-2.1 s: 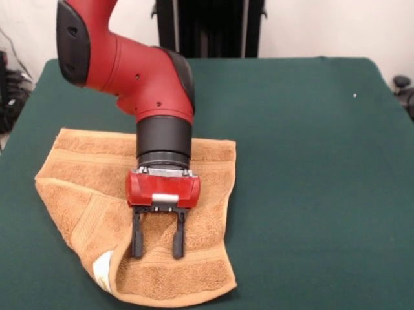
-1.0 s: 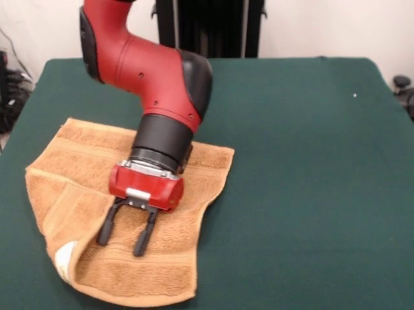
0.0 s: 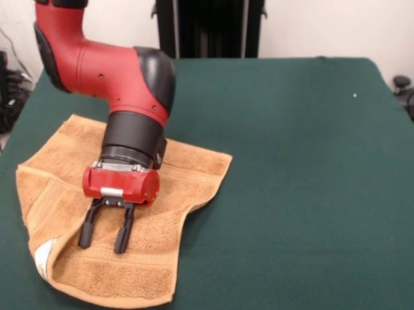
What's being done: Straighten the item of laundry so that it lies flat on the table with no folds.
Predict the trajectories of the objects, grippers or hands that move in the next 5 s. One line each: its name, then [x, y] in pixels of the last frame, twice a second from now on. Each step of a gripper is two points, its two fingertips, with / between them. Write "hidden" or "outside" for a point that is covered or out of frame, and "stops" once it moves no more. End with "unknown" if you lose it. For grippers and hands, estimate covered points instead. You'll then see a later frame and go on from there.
gripper: [113, 252]/[87, 248] [116, 236]/[91, 228] [146, 226]/[119, 218] [131, 230]/[107, 220] [131, 231]/[107, 221] [128, 233]/[103, 223] [123, 235]/[97, 226] [113, 238]/[87, 229] [106, 236]/[80, 227] [105, 241]/[78, 232] [107, 245]/[80, 237]

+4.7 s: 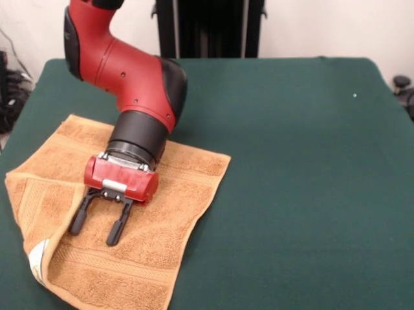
orange towel: [111, 210] [110, 211] [110, 211] [108, 212] [106, 213] [105, 213] [105, 213] [104, 214] [99, 216] [94, 218] [82, 224]
gripper: [104, 242]/[77, 233] [108, 245]/[80, 237] [107, 248]/[78, 241] [104, 249]/[74, 243] [86, 253]/[56, 247] [80, 258]/[49, 252] [80, 259]/[49, 254] [71, 260]/[40, 255] [46, 255]/[16, 246] [56, 249]/[25, 242] [44, 265]/[13, 263]

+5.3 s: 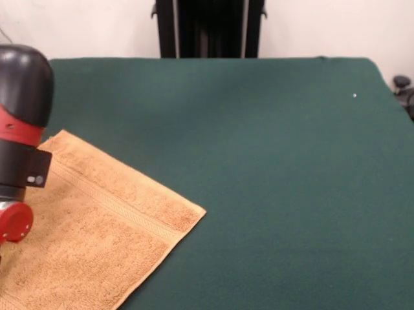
gripper: outside outside outside outside outside [4, 287]/outside [5, 286]/outside [13, 281]/outside [15, 280]/outside [17, 280]/outside [18, 283]/outside

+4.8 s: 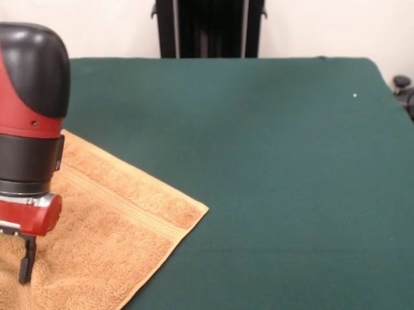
orange towel: [69, 234] [72, 233] [73, 233] [73, 232] [73, 232] [72, 233] [72, 233] [59, 243] [59, 243] [64, 241] [91, 230]
gripper: [17, 282]/outside [22, 281]/outside [36, 278]/[0, 275] [36, 277]/[0, 274] [39, 271]/[3, 268] [62, 266]/[22, 262] [87, 259]/[54, 259] [30, 283]/outside [33, 279]/[0, 284] [48, 270]/[19, 278] [122, 233]/[101, 245]

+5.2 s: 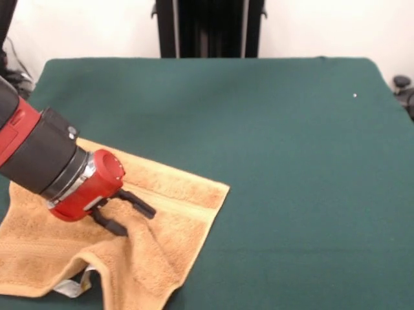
orange towel: [108, 223] [115, 219] [129, 209] [155, 194] [165, 187] [167, 187] [166, 186] [164, 186] [162, 186] [163, 190] [161, 208]
gripper: [148, 220]/[128, 233] [158, 213]/[139, 227] [171, 200]/[155, 213] [201, 172]/[188, 184] [208, 166]/[196, 177] [210, 166]/[197, 177] [213, 170]/[197, 180] [218, 174]/[197, 183] [217, 173]/[197, 184] [218, 172]/[198, 185] [210, 231]/[182, 240]

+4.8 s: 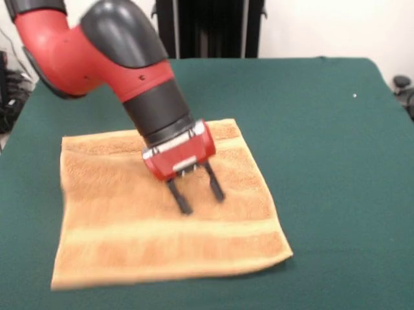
orange towel: [163, 202] [156, 219] stops
gripper: [221, 194]/[198, 205] [164, 260]/[132, 260] [142, 265]/[111, 263] [141, 271]/[109, 271] [145, 265]/[113, 265] [141, 260]/[108, 258] [138, 257]/[106, 254] [129, 252]/[97, 245] [133, 248]/[102, 240] stops

